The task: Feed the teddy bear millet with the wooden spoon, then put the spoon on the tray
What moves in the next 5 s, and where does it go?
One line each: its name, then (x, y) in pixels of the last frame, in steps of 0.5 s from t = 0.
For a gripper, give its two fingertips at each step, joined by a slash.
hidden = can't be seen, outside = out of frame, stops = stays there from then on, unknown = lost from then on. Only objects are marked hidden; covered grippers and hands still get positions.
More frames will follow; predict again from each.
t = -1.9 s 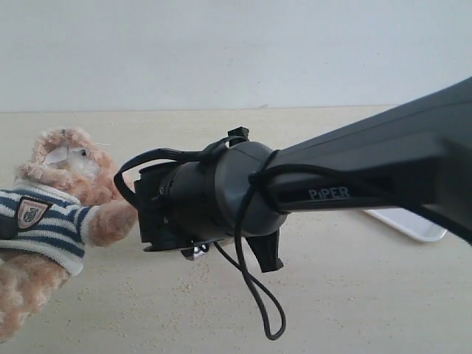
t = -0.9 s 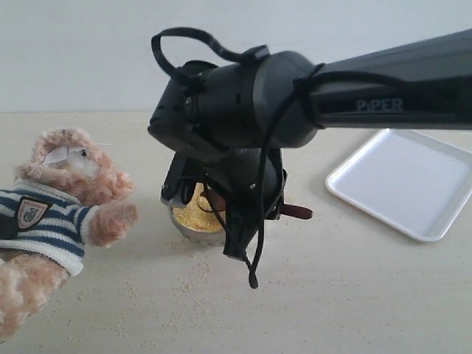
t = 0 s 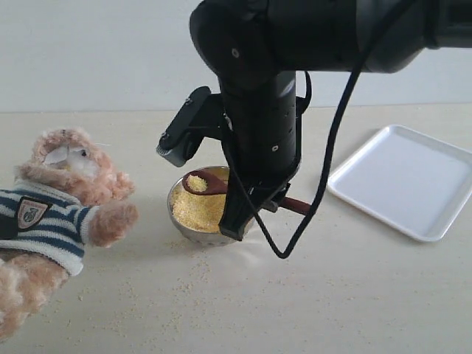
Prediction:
wooden spoon: (243, 194) (153, 149) (140, 174) (122, 160) hidden (106, 153) (111, 156) (113, 148) (117, 138) (122, 127) (120, 136)
robot's right gripper: (268, 210)/(273, 198) (186, 166)/(191, 152) (173, 186)/(176, 171) (153, 173)/(156, 159) (143, 161)/(143, 147) (143, 168)/(141, 154) (139, 160)/(138, 146) (156, 165)/(155, 151) (144, 145)/(140, 132) (161, 135)/(159, 120) (160, 138)/(156, 123)

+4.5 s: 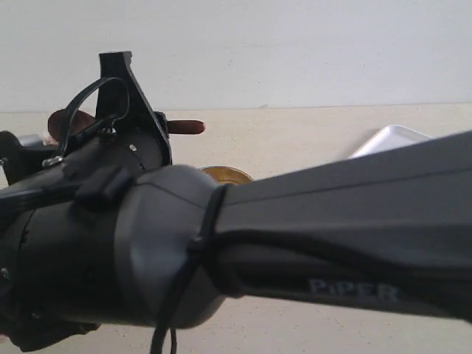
wooden spoon: (122, 127) (120, 136) hidden (383, 144) (420, 154) (401, 173) (393, 178) stops
robot's right gripper: (161, 135)/(159, 120) (160, 138)/(156, 123) (229, 139)/(232, 125) (398, 165)/(410, 156) (443, 178)/(457, 176) (406, 198)/(417, 196) (393, 185)/(420, 181) (434, 147)/(436, 147) outside outside outside

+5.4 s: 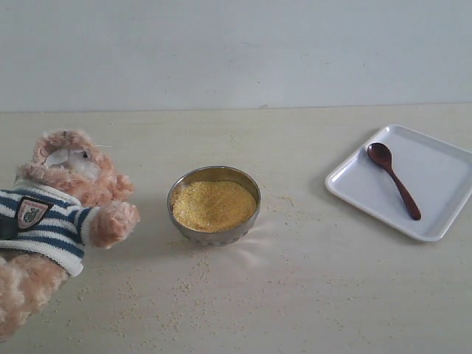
teddy bear in striped sweater: (52, 224) (52, 224) (52, 217) (50, 225) (54, 206) (42, 199) (37, 207) (44, 226) (52, 249) (56, 258) (55, 259)
robot's left gripper: (54, 223)/(62, 215) (54, 223)/(62, 215) (55, 218)/(62, 209) (49, 226)/(58, 217) (53, 208)/(60, 198) (33, 189)/(42, 182) (17, 204)/(31, 197) (48, 219)/(58, 211) (61, 239)/(71, 232) (58, 237)/(79, 220) (6, 189)/(31, 173)

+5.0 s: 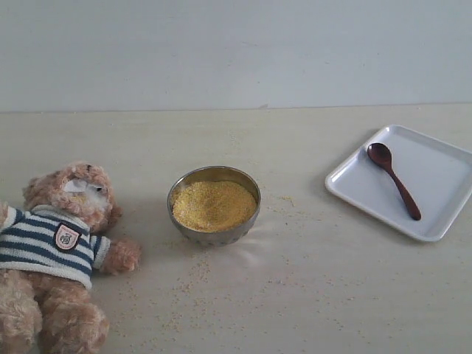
robot's left gripper: (6, 189)/(31, 173) outside outside outside outside outside outside outside outside outside outside

